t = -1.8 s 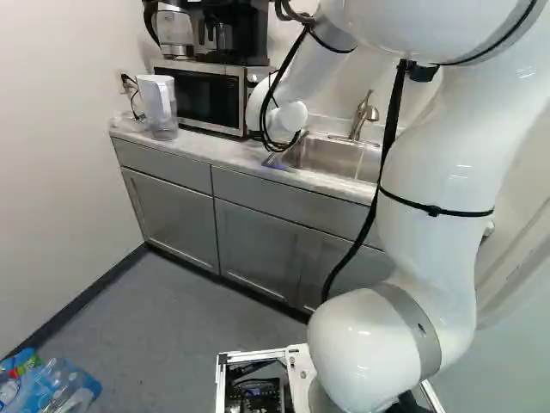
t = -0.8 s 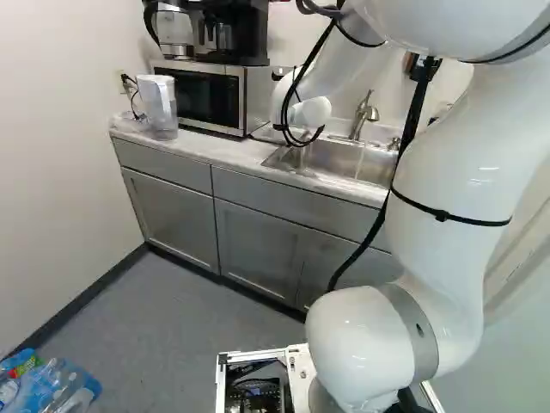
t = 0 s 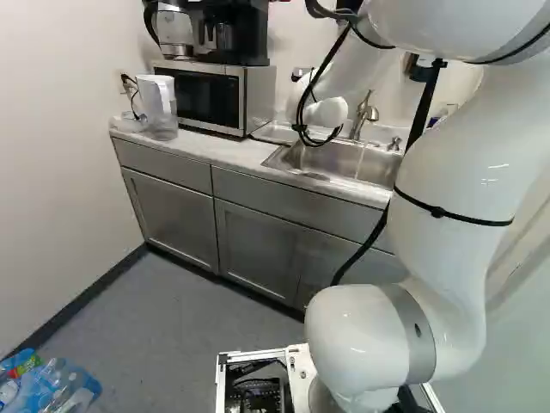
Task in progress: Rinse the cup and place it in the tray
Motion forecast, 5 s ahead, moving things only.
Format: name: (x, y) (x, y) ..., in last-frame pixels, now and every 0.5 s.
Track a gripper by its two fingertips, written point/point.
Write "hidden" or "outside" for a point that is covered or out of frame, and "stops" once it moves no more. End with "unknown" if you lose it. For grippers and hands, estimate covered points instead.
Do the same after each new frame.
black cup: (301, 114) (313, 119) (324, 131) (335, 137) (345, 143) (352, 151) (358, 156) stops
robot gripper: (293, 110)/(310, 113) (305, 115)/(322, 118) (316, 127)/(333, 130) (328, 133)/(345, 136) (337, 140)/(355, 142) (345, 147)/(362, 150) (350, 151)/(367, 155) stops

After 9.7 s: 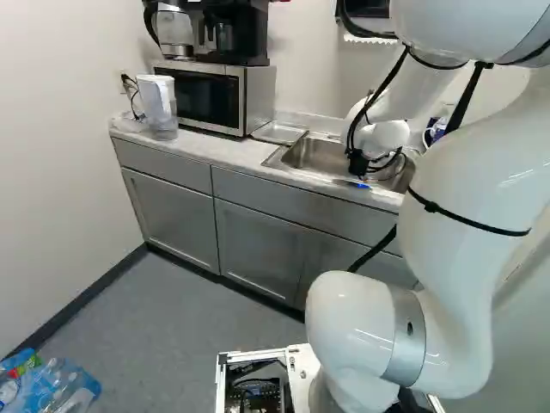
black cup: (361, 157) (355, 155) (344, 148) (337, 138) (334, 131) (329, 128) (328, 127) (328, 127) (329, 125) stops
robot gripper: (353, 152)/(370, 156) (346, 151)/(364, 154) (334, 144)/(353, 148) (328, 135)/(346, 138) (325, 129)/(343, 131) (321, 125)/(339, 128) (320, 124)/(338, 128) (320, 122)/(337, 129) (322, 119)/(336, 130) (325, 115)/(335, 131) (328, 113)/(332, 131)

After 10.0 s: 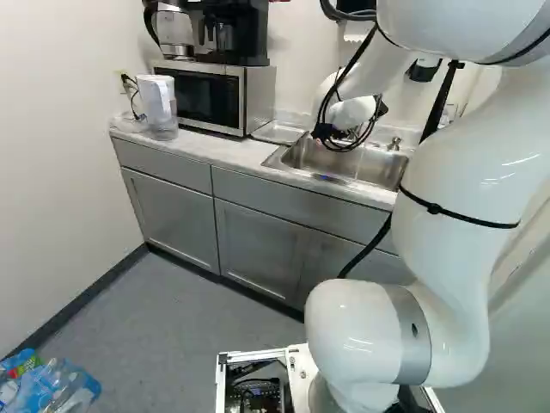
black cup: (329, 125) (328, 127) (328, 127) (323, 124) (316, 120) (303, 115) (291, 111) (286, 114) (284, 119) stops
robot gripper: (323, 117)/(335, 131) (321, 120)/(337, 130) (320, 124)/(338, 128) (314, 121)/(332, 125) (308, 117)/(325, 121) (295, 112)/(313, 115) (283, 108)/(301, 111) (278, 111)/(295, 114) (276, 117)/(294, 119) (272, 118)/(298, 121) (270, 115)/(302, 118)

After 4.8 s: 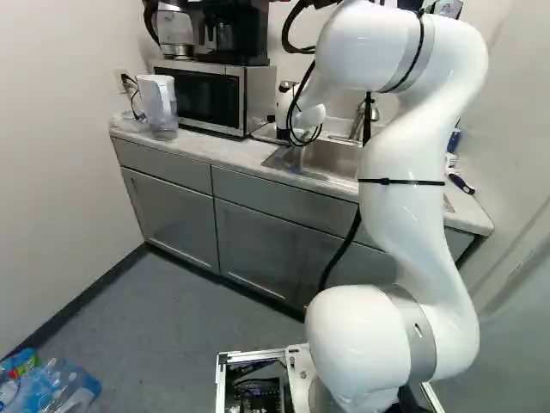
robot gripper: (270, 118)/(301, 121) (271, 110)/(303, 114) (271, 102)/(304, 106) (273, 94)/(306, 97) (279, 89)/(312, 92) (288, 86)/(321, 89) (297, 85)/(330, 89) (306, 79)/(338, 83) (314, 78)/(346, 83) (322, 79)/(354, 83) (330, 80)/(363, 84)

